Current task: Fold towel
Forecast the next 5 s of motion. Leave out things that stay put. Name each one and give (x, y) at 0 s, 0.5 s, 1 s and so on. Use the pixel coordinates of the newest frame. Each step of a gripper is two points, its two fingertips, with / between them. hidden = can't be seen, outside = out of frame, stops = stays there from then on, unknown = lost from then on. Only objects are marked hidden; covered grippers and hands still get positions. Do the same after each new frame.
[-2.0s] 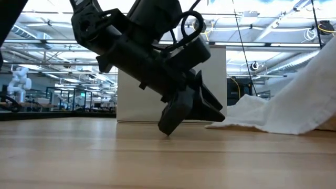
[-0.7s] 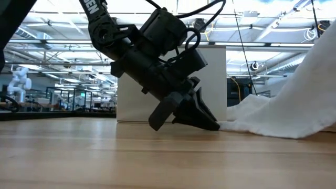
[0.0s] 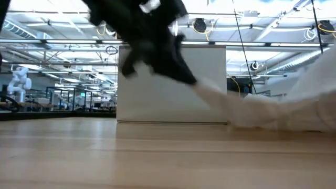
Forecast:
cream plaid towel: (289, 97) (270, 58) (242, 53) (194, 45) (206, 48) (215, 55) (199, 72) (184, 88) (187, 110) (189, 122) (189, 122)
robot's left gripper: (193, 83)/(192, 83) outside outside outside outside outside outside (88, 13)/(88, 13) (106, 45)/(106, 48) (111, 45)/(109, 55) (76, 43)/(56, 45)
robot's right gripper: outside outside outside outside outside outside outside outside (280, 35)/(279, 35) (286, 43)/(271, 44) outside/(324, 29)

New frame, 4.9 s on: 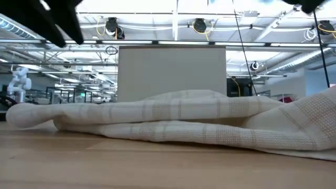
cream plaid towel: (189, 122) (189, 122) (194, 121) (198, 120) (199, 119) (203, 114) (208, 81) (190, 54) (175, 51) (178, 55) (186, 54)
robot's left gripper: (84, 44)/(67, 47) (42, 94)/(8, 105) (67, 101)/(52, 116) (75, 93)/(63, 108) (79, 92)/(68, 107) (82, 96)/(79, 101) (101, 37)/(101, 37) outside outside outside outside
robot's right gripper: outside/(306, 12) outside outside/(332, 82) (300, 80)/(282, 78) (313, 124)/(291, 115) (304, 124)/(302, 123) (277, 15)/(277, 15) outside outside outside outside

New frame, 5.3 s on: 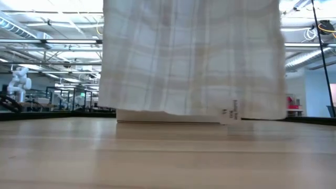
cream plaid towel: (192, 47) (189, 53) (174, 79) (168, 93) (168, 94) (168, 94) (168, 94) (172, 97) (178, 101) (184, 106) (193, 107)
robot's left gripper: outside outside outside (18, 7)/(18, 6) outside outside (61, 33)/(40, 30) (76, 103)/(61, 106) (70, 129)/(53, 129) (70, 131)/(69, 131) (99, 107)/(99, 107)
robot's right gripper: outside outside outside outside outside outside outside/(282, 7) (302, 70)/(289, 73) (314, 129)/(301, 128) (309, 135)/(309, 135) (273, 86)/(273, 86)

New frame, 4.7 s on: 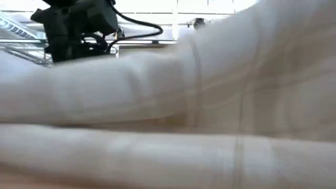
cream plaid towel: (186, 108) (198, 106) (209, 105) (211, 105) (211, 105) (212, 105) (206, 101) (198, 95) (190, 89) (186, 87) (186, 92)
robot's left gripper: (82, 120)/(82, 120) (104, 102)/(104, 103) (107, 90)/(106, 93) (113, 64)/(112, 67) (89, 64)/(87, 64) (50, 58)/(46, 57) (58, 91)/(55, 92) (75, 90)/(74, 90) outside outside outside
robot's right gripper: (294, 118)/(294, 118) (266, 86)/(266, 85) (267, 68)/(264, 65) (263, 56)/(259, 57) (300, 35)/(285, 45) (307, 59)/(291, 65) (315, 66)/(295, 70) (309, 65)/(291, 69) (314, 51)/(291, 59) (313, 55)/(291, 61) (313, 55)/(290, 60)

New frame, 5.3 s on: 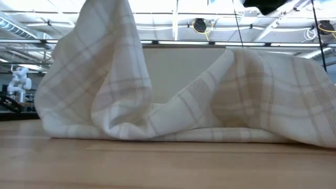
cream plaid towel: (186, 92) (188, 92) (189, 92) (195, 92) (208, 94) (214, 97) (214, 97) (214, 96) (211, 94) (201, 85) (187, 92)
robot's left gripper: (122, 2)/outside (133, 3)/outside (140, 4)/outside (111, 1)/outside (86, 82)/(78, 82) (106, 104)/(101, 107) (127, 95)/(119, 94) (131, 81)/(113, 77) (122, 75)/(117, 74) (99, 31)/(99, 31) outside
robot's right gripper: outside/(245, 10) (169, 15)/(167, 26) (138, 28)/(139, 37) (169, 50)/(169, 50) (205, 35)/(205, 35) (215, 42)/(215, 42) (220, 40)/(220, 40) (220, 40)/(220, 40) (220, 40)/(220, 40) (226, 49)/(226, 49) (242, 63)/(237, 65)

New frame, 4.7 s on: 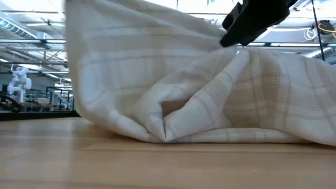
cream plaid towel: (197, 81) (181, 100) (184, 102) (184, 102) (182, 102) (181, 101) (181, 101) (181, 101) (181, 101) (184, 102) (188, 104)
robot's left gripper: outside outside outside outside outside outside (21, 85)/outside (107, 74)/(99, 71) (121, 97)/(114, 93) (132, 76)/(123, 65) (134, 79)/(126, 68)
robot's right gripper: (227, 50)/(226, 50) (252, 80)/(247, 79) (300, 108)/(292, 108) (325, 128)/(312, 128) outside outside/(331, 118) (282, 118)/(276, 116) (272, 130)/(268, 129) (266, 134)/(266, 133) (265, 118)/(265, 118) (260, 80)/(260, 80)

